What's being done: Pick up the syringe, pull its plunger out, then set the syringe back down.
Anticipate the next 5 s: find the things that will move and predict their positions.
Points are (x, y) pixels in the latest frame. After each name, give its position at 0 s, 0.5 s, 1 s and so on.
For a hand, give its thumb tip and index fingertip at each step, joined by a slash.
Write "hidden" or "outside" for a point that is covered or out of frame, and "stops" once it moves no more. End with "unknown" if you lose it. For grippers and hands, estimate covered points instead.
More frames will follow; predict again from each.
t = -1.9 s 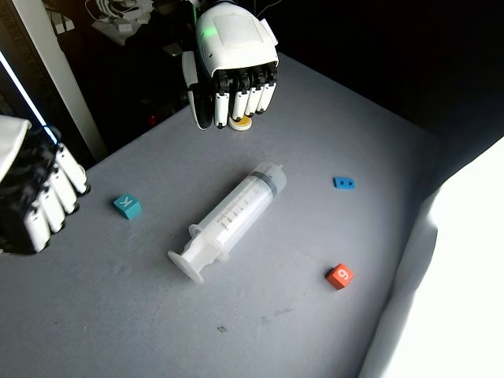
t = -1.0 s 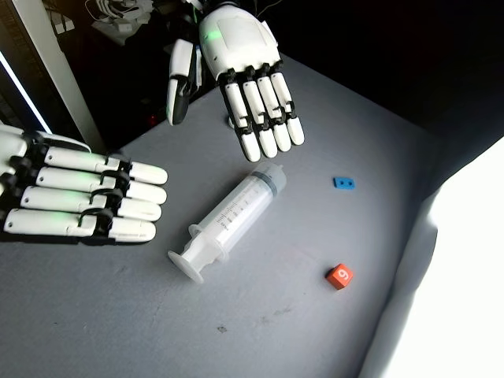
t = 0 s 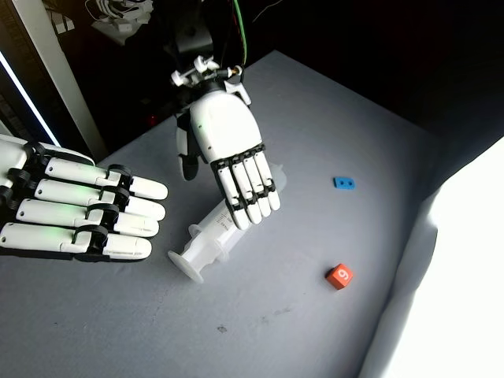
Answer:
large clear plastic syringe: (231, 220) (231, 220) (230, 219) (226, 216) (221, 212) (216, 201) (211, 179) (206, 172) stops
left robot hand: (95, 166)/(168, 192) (96, 164)/(169, 192) (97, 164)/(169, 192) (97, 165)/(169, 194) (98, 166)/(169, 196) (98, 177)/(174, 206) (98, 204)/(186, 227) (124, 201)/(204, 217) (146, 196)/(224, 208) (154, 196)/(226, 206) (159, 196)/(224, 205)
right robot hand: (188, 180)/(244, 229) (194, 194)/(254, 240) (205, 203)/(260, 246) (209, 204)/(256, 241) (205, 201)/(247, 231) (203, 187)/(242, 216) (204, 157)/(244, 195) (200, 146)/(243, 189) stops

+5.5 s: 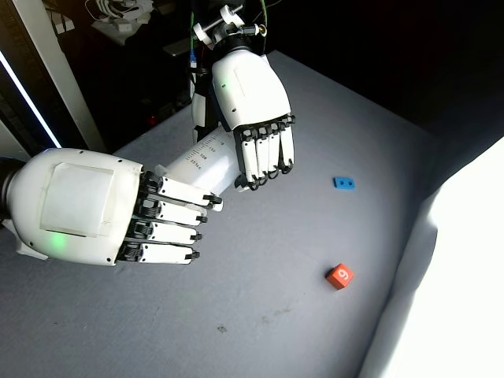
large clear plastic syringe: (202, 172) (180, 174) (157, 176) (160, 175) (163, 174) (180, 176) (220, 181) (219, 181) stops
left robot hand: (164, 197)/(221, 205) (137, 198)/(200, 209) (110, 198)/(178, 213) (113, 198)/(179, 213) (116, 197)/(181, 212) (110, 213)/(171, 254) (89, 252)/(145, 360) (107, 237)/(173, 319) (125, 223)/(201, 278) (152, 216)/(225, 255) (161, 218)/(215, 244)
right robot hand: (198, 145)/(239, 190) (183, 143)/(222, 194) (168, 142)/(206, 198) (170, 142)/(208, 197) (171, 142)/(210, 196) (184, 143)/(225, 194) (213, 147)/(258, 187) (212, 148)/(258, 187) stops

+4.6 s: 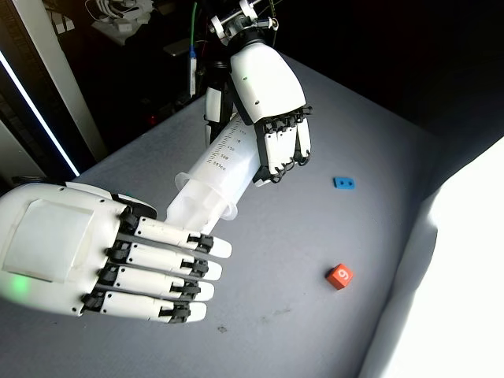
large clear plastic syringe: (218, 178) (217, 178) (210, 178) (193, 188) (172, 202) (157, 215) (157, 218) (162, 220) (181, 218) (200, 212) (212, 205)
left robot hand: (157, 213)/(232, 250) (162, 220)/(211, 243) (152, 223)/(202, 245) (127, 234)/(177, 260) (85, 250)/(131, 286) (57, 265)/(104, 304) (51, 272)/(98, 313) (53, 275)/(117, 323) (63, 245)/(128, 346) (69, 217)/(131, 356) (69, 204)/(132, 352)
right robot hand: (210, 146)/(258, 184) (209, 146)/(256, 185) (205, 146)/(251, 186) (198, 145)/(244, 188) (191, 143)/(235, 189) (191, 143)/(236, 189) (194, 144)/(240, 187) (197, 144)/(244, 187) (206, 145)/(254, 183) (217, 145)/(263, 179) (225, 146)/(269, 175)

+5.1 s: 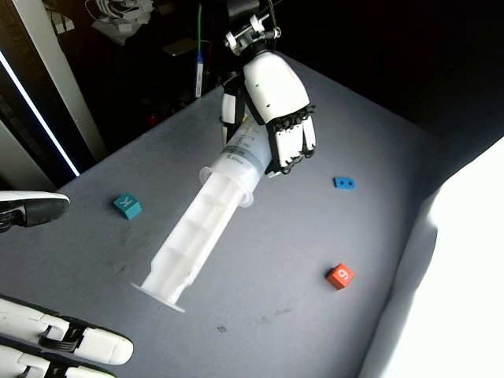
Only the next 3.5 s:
large clear plastic syringe: (213, 205) (211, 195) (216, 195) (216, 197) stops
left robot hand: (69, 203)/(132, 351) (70, 202)/(134, 344) (72, 200)/(135, 340) (72, 205)/(137, 337) (72, 209)/(138, 333) (72, 214)/(139, 330) (72, 230)/(101, 313) (73, 246)/(58, 293)
right robot hand: (226, 146)/(269, 175) (217, 152)/(254, 176) (218, 160)/(255, 180) (213, 163)/(259, 185) (207, 166)/(264, 190) (201, 169)/(269, 196) (179, 149)/(229, 165) (157, 126)/(184, 130)

